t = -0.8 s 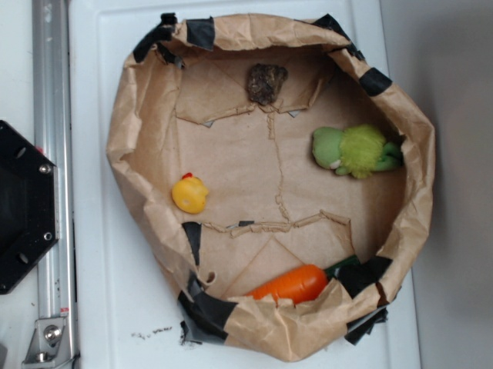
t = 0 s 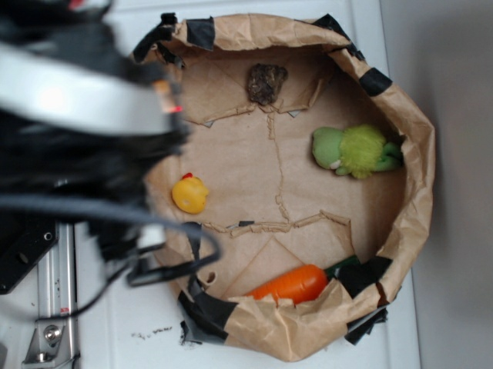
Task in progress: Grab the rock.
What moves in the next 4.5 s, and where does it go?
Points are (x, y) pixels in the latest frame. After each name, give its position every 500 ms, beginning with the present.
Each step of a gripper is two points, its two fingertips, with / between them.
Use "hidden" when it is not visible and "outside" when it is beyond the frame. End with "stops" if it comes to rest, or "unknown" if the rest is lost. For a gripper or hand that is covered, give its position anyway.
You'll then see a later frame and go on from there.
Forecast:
robot's right gripper: (123, 105)/(148, 214) (281, 56)/(257, 135) (279, 50)/(255, 128) (304, 108)/(241, 173) (311, 95)/(239, 131) (298, 57)/(232, 90) (288, 60)/(224, 91) (311, 76)/(248, 101) (302, 75)/(256, 92) (295, 73)/(251, 89)

